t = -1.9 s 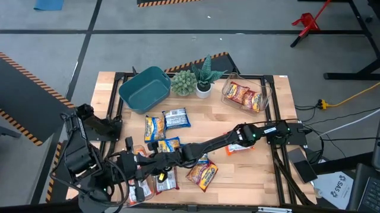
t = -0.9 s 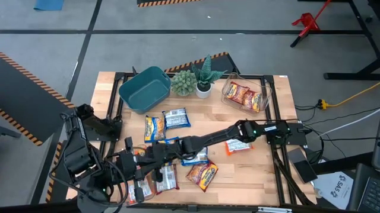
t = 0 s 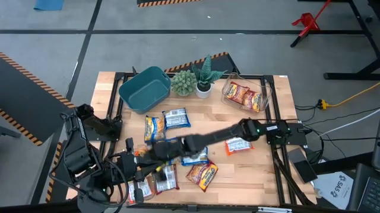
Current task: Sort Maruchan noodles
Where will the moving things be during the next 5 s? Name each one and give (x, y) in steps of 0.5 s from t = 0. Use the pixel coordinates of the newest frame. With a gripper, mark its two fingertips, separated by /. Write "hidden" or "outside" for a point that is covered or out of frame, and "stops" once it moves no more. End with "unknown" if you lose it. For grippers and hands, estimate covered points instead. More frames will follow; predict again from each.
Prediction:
robot's left gripper: (164, 163)/(164, 163) (163, 162)/(163, 162) (163, 161)/(163, 161) (163, 161)/(163, 161) (163, 161)/(163, 161) (163, 160)/(163, 160) (165, 156)/(165, 156) (165, 157)/(165, 157) (169, 152)/(169, 152) (198, 148)/(198, 148) (238, 161)/(238, 161)
robot's right gripper: (141, 173)/(140, 165) (145, 181)/(143, 177) (141, 153)/(141, 150) (142, 179)/(140, 176) (140, 167)/(140, 163) (139, 177)/(138, 173) (140, 167)/(140, 163) (149, 165)/(148, 162) (202, 125)/(202, 121) (250, 121)/(252, 118) (249, 137)/(249, 134)

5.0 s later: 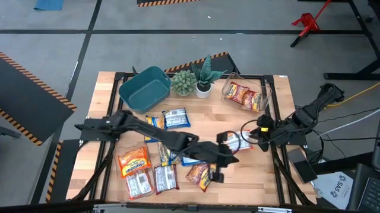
orange ramen packet: (239, 142) (239, 142) (239, 142) (238, 142) (237, 141) (236, 141) (235, 142) (235, 142) (235, 143) (229, 143) (207, 150)
robot's left gripper: (238, 161)/(238, 161) (242, 153)/(242, 153) (239, 145)/(239, 145) (236, 145)/(236, 145) (232, 146)/(232, 146) (230, 148)/(230, 148) (230, 148)/(230, 148) (230, 147)/(230, 147) (231, 147)/(231, 147) (226, 146)/(226, 146) (201, 151)/(201, 151)
robot's right gripper: (249, 137)/(249, 134) (246, 146)/(246, 141) (248, 149)/(248, 141) (247, 156)/(246, 144) (246, 152)/(248, 142) (245, 142)/(252, 136) (239, 143)/(246, 137) (236, 144)/(241, 138) (237, 143)/(239, 140) (233, 146)/(235, 142) (213, 149)/(213, 143)

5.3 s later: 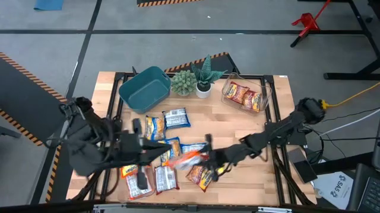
orange ramen packet: (185, 160) (163, 172) (142, 184) (135, 188) (137, 187) (139, 187) (141, 185) (143, 184) stops
robot's left gripper: (173, 146)/(173, 146) (162, 151)/(162, 151) stops
robot's right gripper: (191, 164)/(190, 157) (162, 187)/(159, 181) (144, 187)/(141, 183) (141, 184)/(137, 180) (140, 180)/(137, 177) (147, 183)/(139, 178) (148, 178)/(141, 173) (154, 176)/(146, 170) (162, 186)/(155, 181) (154, 186)/(153, 186) (149, 188)/(149, 188)

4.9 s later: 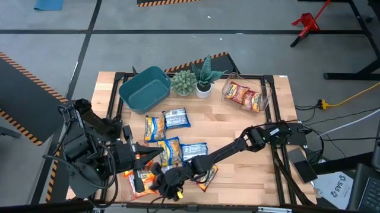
robot's left gripper: (164, 149)/(164, 149) (167, 147)/(167, 147) (162, 158)/(162, 158) (151, 164)/(153, 169) (148, 176)/(149, 181) (145, 169)/(146, 174) (147, 176)/(146, 181) (145, 175)/(145, 179) (143, 177)/(143, 177) (135, 181)/(135, 181) (136, 179)/(136, 179)
robot's right gripper: (151, 188)/(150, 188) (166, 182)/(166, 182) (207, 184)/(207, 184) (208, 186)/(207, 186) stops

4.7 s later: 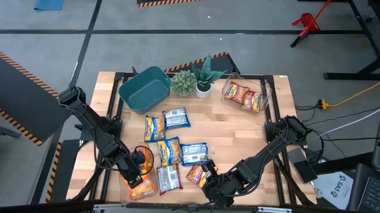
robot's left gripper: (134, 178)/(134, 178) (142, 181)/(142, 182) (137, 179)/(139, 182) (141, 178)/(142, 181) (146, 174)/(147, 177) (151, 166)/(152, 168) (155, 143)/(155, 145) (164, 134)/(165, 137) (170, 125)/(170, 128) (176, 131)/(176, 134) (181, 138)/(181, 142)
robot's right gripper: (205, 186)/(205, 185) (207, 186)/(207, 186) (207, 186)/(207, 186) (206, 185)/(206, 185) (206, 186)/(206, 185) (209, 175)/(209, 174) (224, 155)/(224, 155) (218, 142)/(218, 142) (220, 145)/(220, 145) (231, 134)/(231, 133) (224, 130)/(221, 122)

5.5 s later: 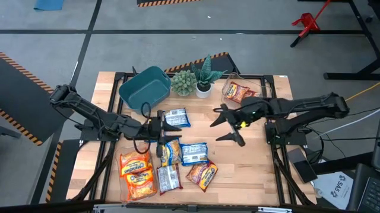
robot's left gripper: (182, 130)/(182, 136) (180, 136)/(180, 145) (177, 130)/(179, 137) (173, 134)/(175, 140) (174, 121)/(177, 127) (174, 118)/(177, 123) (174, 120)/(177, 125) (174, 121)/(177, 127) stops
robot's right gripper: (216, 140)/(211, 127) (208, 140)/(205, 127) (195, 140)/(193, 128) (189, 144)/(187, 132) (185, 128)/(188, 118) (185, 119)/(190, 112) (186, 121)/(190, 114) (187, 119)/(193, 113) (185, 121)/(191, 117) (182, 122)/(188, 118) (179, 122)/(185, 119)

